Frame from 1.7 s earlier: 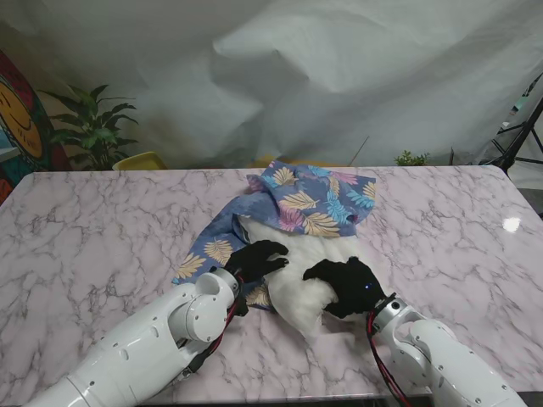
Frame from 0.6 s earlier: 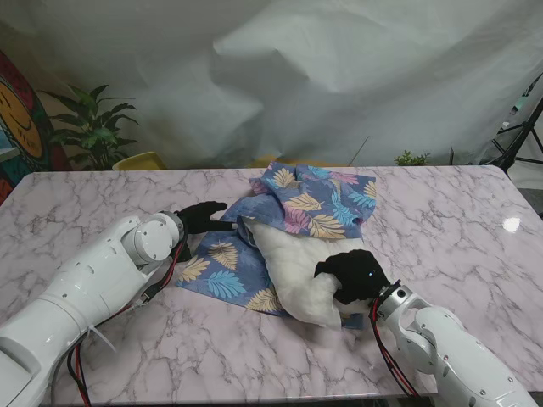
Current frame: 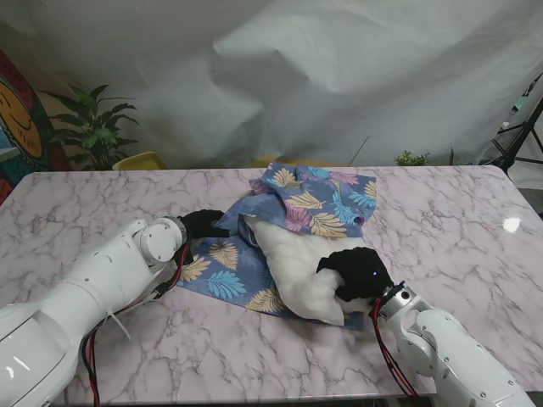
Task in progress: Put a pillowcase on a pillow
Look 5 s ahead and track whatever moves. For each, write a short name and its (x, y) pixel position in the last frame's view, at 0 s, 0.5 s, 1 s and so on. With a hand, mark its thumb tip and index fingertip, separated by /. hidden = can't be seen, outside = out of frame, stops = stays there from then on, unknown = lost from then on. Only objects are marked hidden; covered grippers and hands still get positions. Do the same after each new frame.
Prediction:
white pillow: (313, 254) (315, 245) (317, 237) (320, 231) (323, 225) (326, 216) (323, 223) (320, 230) (319, 233) stops
blue leaf-patterned pillowcase: (287, 241) (294, 243) (302, 245) (306, 248) (309, 250) (312, 245) (312, 254) (312, 261) stops
left robot hand: (232, 233)/(227, 218) (248, 239)/(244, 221) (265, 246)/(261, 225) (281, 259)/(277, 235) (296, 277)/(290, 250) (304, 282)/(295, 254) (300, 295)/(294, 267) (287, 284)/(287, 265) (283, 244)/(290, 235) (297, 231)/(306, 220) (307, 242)/(317, 233)
right robot hand: (336, 293)/(317, 270) (333, 281)/(316, 257) (329, 270)/(314, 244) (324, 261)/(312, 233) (328, 249)/(319, 219) (329, 236)/(323, 206) (316, 248)/(315, 217) (309, 263)/(309, 231) (314, 276)/(311, 236) (329, 286)/(326, 244) (351, 288)/(356, 259)

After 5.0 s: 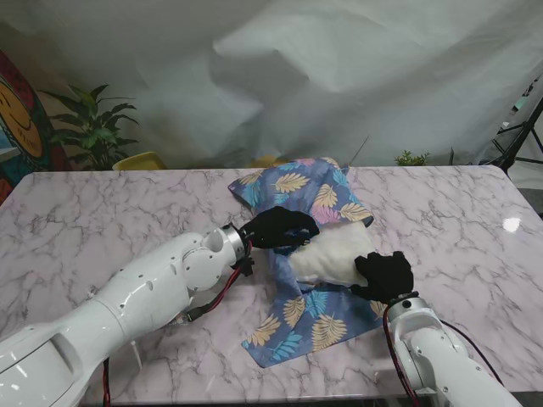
white pillow: (317, 234) (297, 233) (287, 234) (288, 235) (287, 234) (285, 234) (279, 240) (272, 245) (268, 243) (266, 242) (262, 241)
blue leaf-patterned pillowcase: (311, 259) (294, 255) (284, 252) (285, 253) (283, 252) (281, 252) (277, 257) (272, 262) (267, 260) (265, 258) (260, 256)
left robot hand: (307, 242)/(317, 233) (299, 262)/(310, 253) (291, 272)/(311, 258) (285, 271)/(322, 244) (286, 278)/(315, 258) (287, 285)/(307, 272) (292, 282)/(303, 267) (290, 283)/(300, 265) (285, 281)/(295, 261) (283, 277)/(294, 256) (283, 272)/(292, 250)
right robot hand: (351, 288)/(356, 259) (349, 265)/(355, 238) (349, 252)/(357, 226) (352, 253)/(362, 226) (351, 260)/(361, 234) (349, 267)/(359, 242) (342, 293)/(344, 269) (328, 300)/(317, 284) (318, 284)/(312, 279) (310, 284)/(311, 276) (303, 282)/(307, 266)

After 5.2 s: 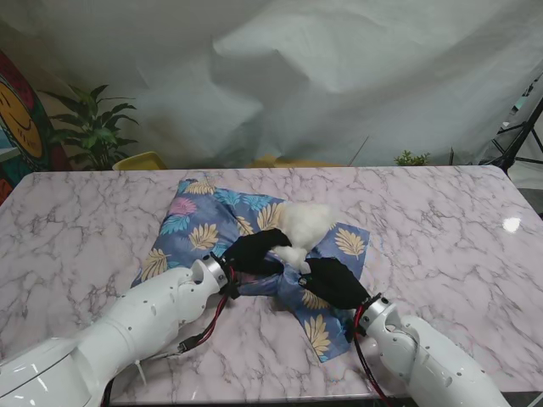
white pillow: (259, 241) (258, 242) (260, 244) (267, 247) (274, 251) (278, 251) (277, 245) (276, 242) (279, 250) (283, 249) (283, 252)
blue leaf-patterned pillowcase: (257, 255) (257, 259) (260, 260) (266, 265) (273, 266) (276, 264) (274, 262) (274, 260) (277, 262) (280, 261) (282, 265)
left robot hand: (283, 269)/(291, 247) (283, 270)/(291, 248) (286, 272)/(293, 250) (289, 278)/(298, 255) (299, 287)/(304, 264) (300, 286)/(306, 264) (297, 273)/(304, 253) (294, 267)/(303, 248) (294, 281)/(308, 263) (296, 294)/(315, 253) (299, 293)/(318, 257)
right robot hand: (300, 281)/(306, 261) (302, 279)/(307, 263) (303, 269)/(309, 268) (302, 284)/(313, 274) (312, 284)/(323, 272) (311, 278)/(323, 267) (306, 277)/(318, 264) (303, 277)/(314, 261) stops

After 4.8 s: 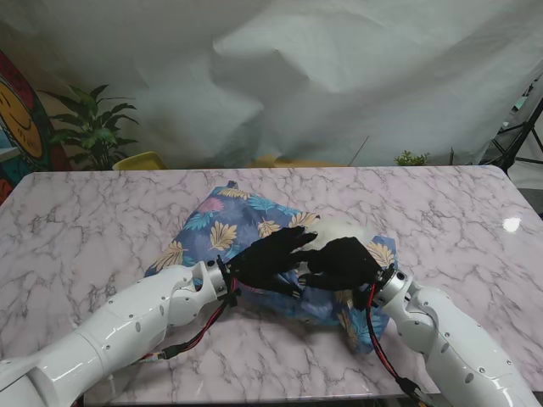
white pillow: (283, 249) (284, 256) (285, 262) (287, 267) (287, 267) (287, 267) (286, 267) (286, 267) (286, 266) (285, 263) hidden
blue leaf-patterned pillowcase: (279, 262) (285, 269) (292, 276) (296, 282) (296, 282) (296, 282) (296, 283) (296, 283) (296, 280) (294, 273) (292, 270)
left robot hand: (299, 294)/(316, 254) (301, 292)/(320, 261) (303, 289)/(324, 269) (302, 289)/(324, 281) (301, 290)/(323, 281) (301, 292)/(324, 281) (301, 293)/(324, 282) (302, 292)/(324, 283) (301, 289)/(324, 283) (300, 286)/(321, 279) (303, 287)/(321, 274)
right robot hand: (300, 280)/(309, 263) (305, 281)/(316, 268) (310, 282)/(323, 273) (324, 293)/(344, 283) (333, 274)/(350, 267) (326, 260)/(342, 255) (316, 273)/(330, 266) (321, 296)/(339, 287) (330, 289)/(350, 277) (322, 263)/(338, 250) (298, 259)/(313, 245)

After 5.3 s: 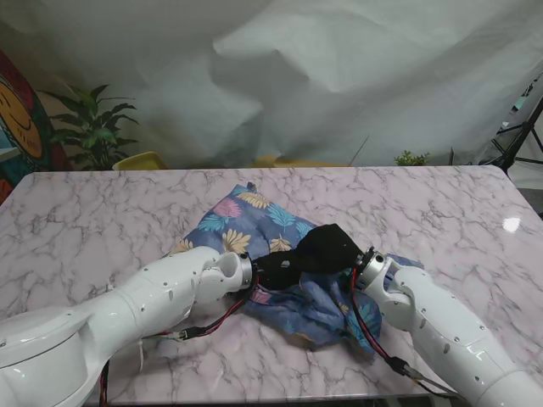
white pillow: hidden (283, 259) (277, 255) (275, 255) (275, 255) (275, 254) (274, 253) (272, 253) (271, 254) hidden hidden
blue leaf-patterned pillowcase: (291, 269) (290, 270) (278, 261) (275, 260) (275, 259) (276, 258) (275, 258) stops
left robot hand: (305, 288)/(324, 272) (310, 287)/(327, 263) (303, 275)/(316, 247) (300, 262)/(320, 245) (296, 257)/(316, 245) (291, 252)/(311, 246) (289, 246)/(301, 247) (293, 227)/(300, 222) (305, 227)/(313, 221) (315, 247)/(324, 239) (307, 254)/(324, 227)
right robot hand: (283, 264)/(297, 250) (310, 276)/(309, 251) (331, 269)/(336, 244) (333, 281)/(339, 259) (332, 272)/(337, 251) (330, 263)/(335, 242) (329, 258)/(332, 238) (324, 262)/(326, 240) (318, 263)/(322, 242) (316, 263)/(322, 242) (321, 257)/(327, 235)

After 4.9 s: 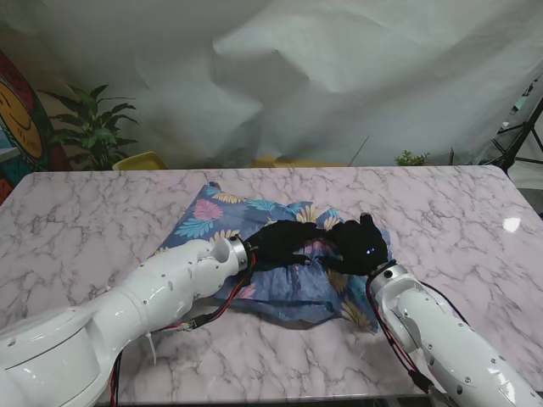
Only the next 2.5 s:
left robot hand: (309, 261)/(327, 235) (295, 219)/(305, 184) (241, 216)/(239, 184) (206, 236)/(198, 204) (198, 244)/(189, 213) (194, 248)/(185, 217)
right robot hand: (318, 259)/(324, 237) (334, 251)/(342, 226) (344, 260)/(350, 229) (358, 265)/(367, 230) (364, 265)/(374, 229) (366, 266)/(375, 229)

